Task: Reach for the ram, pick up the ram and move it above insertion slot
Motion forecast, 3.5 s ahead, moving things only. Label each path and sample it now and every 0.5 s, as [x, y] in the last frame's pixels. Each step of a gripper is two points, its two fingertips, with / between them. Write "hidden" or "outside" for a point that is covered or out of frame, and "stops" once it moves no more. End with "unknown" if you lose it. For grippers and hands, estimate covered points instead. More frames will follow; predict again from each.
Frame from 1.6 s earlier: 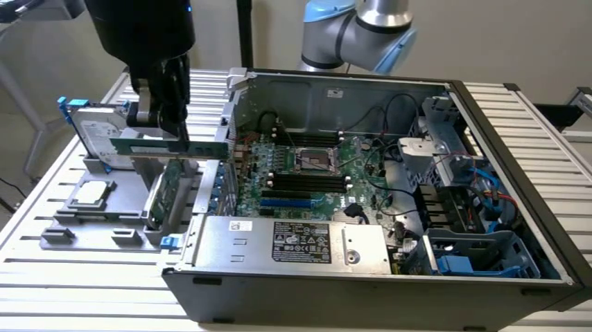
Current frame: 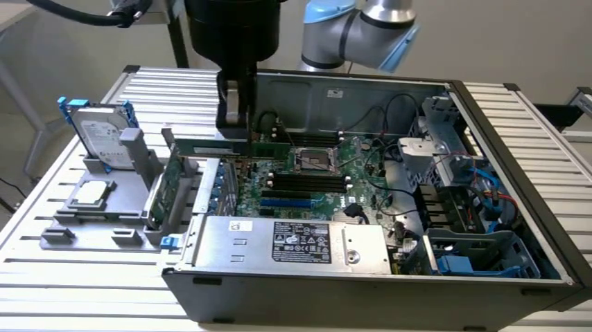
green RAM stick: [233, 148] [252, 147] [269, 145] [279, 138] [287, 132] [294, 125] [300, 118] [303, 114]
gripper: [250, 149]/[250, 151] [269, 149]/[270, 151] [286, 146]/[286, 148] [297, 140]/[297, 142] [304, 133]/[304, 135] [311, 126]/[311, 128] [317, 119]/[317, 121] [319, 114]/[320, 116]

